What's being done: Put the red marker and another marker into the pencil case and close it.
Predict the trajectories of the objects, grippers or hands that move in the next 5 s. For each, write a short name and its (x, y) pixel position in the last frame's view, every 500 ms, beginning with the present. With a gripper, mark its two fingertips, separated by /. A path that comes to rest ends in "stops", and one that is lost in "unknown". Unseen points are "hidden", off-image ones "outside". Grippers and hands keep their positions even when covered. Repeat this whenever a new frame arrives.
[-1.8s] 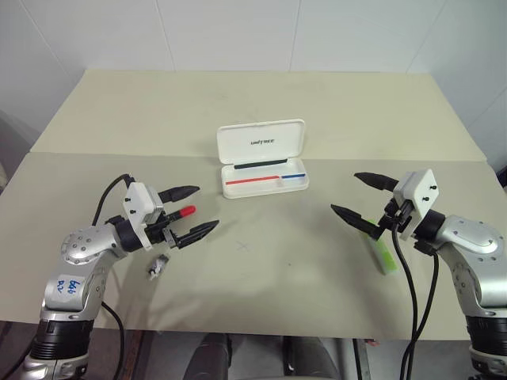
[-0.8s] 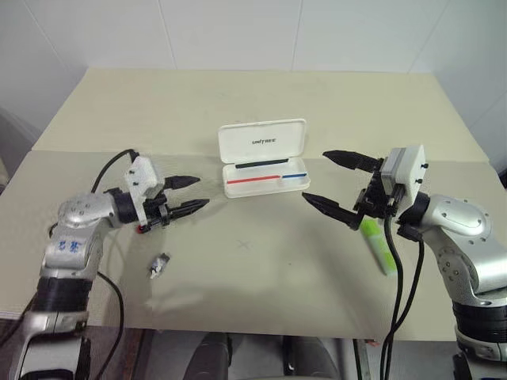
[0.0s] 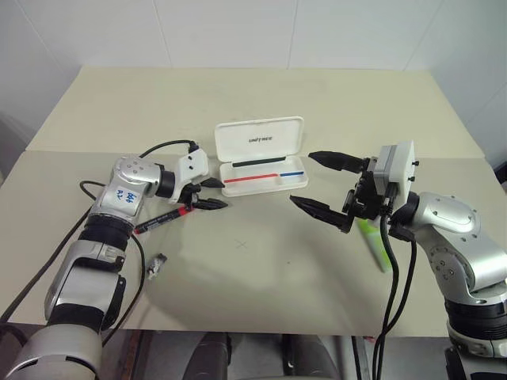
white pencil case: (261, 158) (261, 158) (255, 151) (260, 168) (274, 199) (280, 215) (281, 217) stops
left gripper: (225, 186)/(228, 205) (236, 184)/(238, 203) (235, 187)/(237, 197) (232, 205)/(234, 212) (240, 236)/(242, 243) (242, 249)/(242, 256) (256, 232)/(254, 257) (195, 216)/(195, 252) (141, 210)/(146, 243) (145, 214)/(150, 236) (154, 217)/(156, 230)
right gripper: (308, 154)/(289, 196) (303, 154)/(283, 196) (304, 153)/(283, 194) (312, 157)/(292, 196) (337, 180)/(318, 217) (340, 193)/(324, 235) (323, 187)/(312, 235) (312, 177)/(308, 229) (305, 169)/(303, 222) (302, 169)/(298, 222) (304, 169)/(298, 220)

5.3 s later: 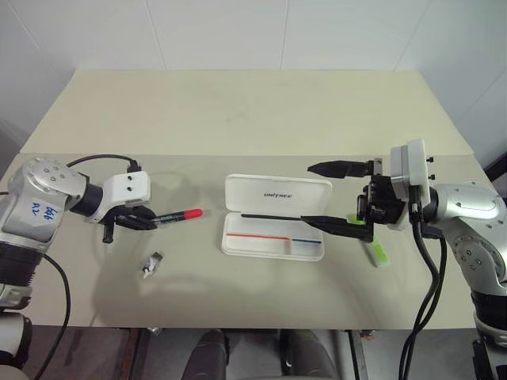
black marker with red cap: (170, 218) (227, 220) (267, 213) (279, 217) (279, 223) stops
green highlighter: (375, 242) (375, 242) (375, 242) (375, 242) (375, 242) (375, 242) (375, 242) (375, 242) (369, 240) (365, 229) (348, 219)
left gripper: (156, 217)/(158, 227) (215, 218)/(215, 229) (252, 210)/(252, 220) (272, 209)/(272, 224) (287, 210)/(285, 230) (269, 194)/(266, 229) (225, 174)/(224, 217) (207, 174)/(210, 216) (205, 176)/(208, 218) (203, 178)/(205, 221) (202, 182)/(203, 225)
right gripper: (307, 169)/(300, 218) (339, 170)/(327, 213) (356, 178)/(340, 219) (359, 178)/(340, 219) (355, 175)/(336, 215) (366, 181)/(345, 215) (390, 197)/(364, 226) (394, 221)/(365, 246) (380, 243)/(359, 255) (378, 234)/(367, 244) (363, 219)/(355, 234)

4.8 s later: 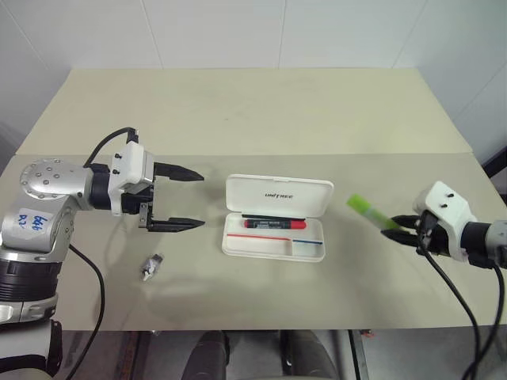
green highlighter: (375, 216) (307, 223) (281, 230) (256, 238) (250, 244) stops
left gripper: (204, 179)/(205, 222) (199, 186)/(199, 230) (191, 196)/(191, 239) (182, 205)/(184, 248) (180, 206)/(182, 248) (180, 203)/(183, 246) (163, 218)/(169, 260) (136, 241)/(156, 273) (136, 257)/(161, 278) (155, 258)/(163, 264) (157, 257)/(163, 262)
right gripper: (391, 218)/(380, 231) (321, 220)/(318, 239) (294, 225)/(291, 243) (267, 231)/(265, 248) (261, 235)/(260, 254) (259, 218)/(259, 254) (270, 188)/(269, 232) (275, 162)/(273, 206) (265, 159)/(263, 206) (265, 158)/(261, 205) (271, 157)/(266, 203)

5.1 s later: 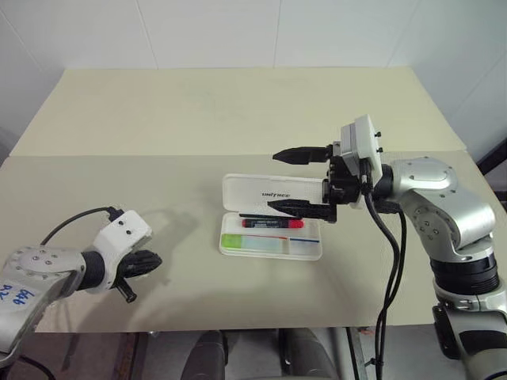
small black and white eraser: (148, 265) (185, 226) (238, 218) (278, 225) (294, 228) (310, 234) (316, 241) (309, 243) stops
left gripper: (158, 256)/(162, 262) (196, 222)/(197, 230) (251, 217)/(253, 225) (289, 224)/(291, 233) (304, 227)/(306, 235) (320, 234)/(321, 241) (328, 241)/(328, 249) (324, 238)/(323, 253) (325, 225)/(322, 255) (287, 204)/(285, 247) (197, 180)/(200, 192)
right gripper: (273, 157)/(267, 203) (318, 146)/(307, 191) (375, 173)/(355, 208) (372, 179)/(350, 215) (370, 179)/(347, 215) (367, 184)/(344, 218) (367, 182)/(343, 216) (365, 183)/(342, 217) (361, 180)/(341, 218) (353, 169)/(342, 214) (345, 163)/(341, 207)

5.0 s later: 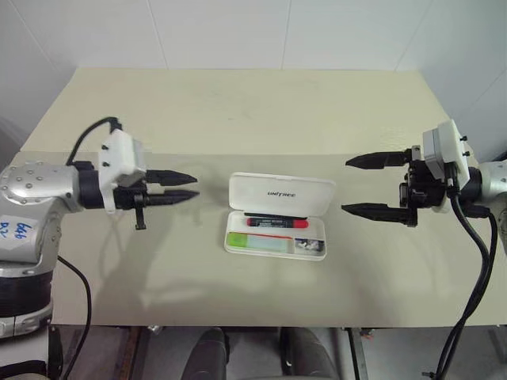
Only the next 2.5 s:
white pencil case: (278, 216) (278, 216) (277, 224) (276, 233) stops
left gripper: (197, 180)/(200, 192) (205, 153)/(205, 156) (229, 185)/(229, 188) (252, 218)/(253, 221) (257, 220)/(258, 223) (246, 207)/(246, 210)
right gripper: (345, 163)/(341, 207) (341, 157)/(336, 199) (337, 158)/(331, 200) (334, 159)/(326, 201) (334, 168)/(325, 209) (342, 165)/(328, 203)

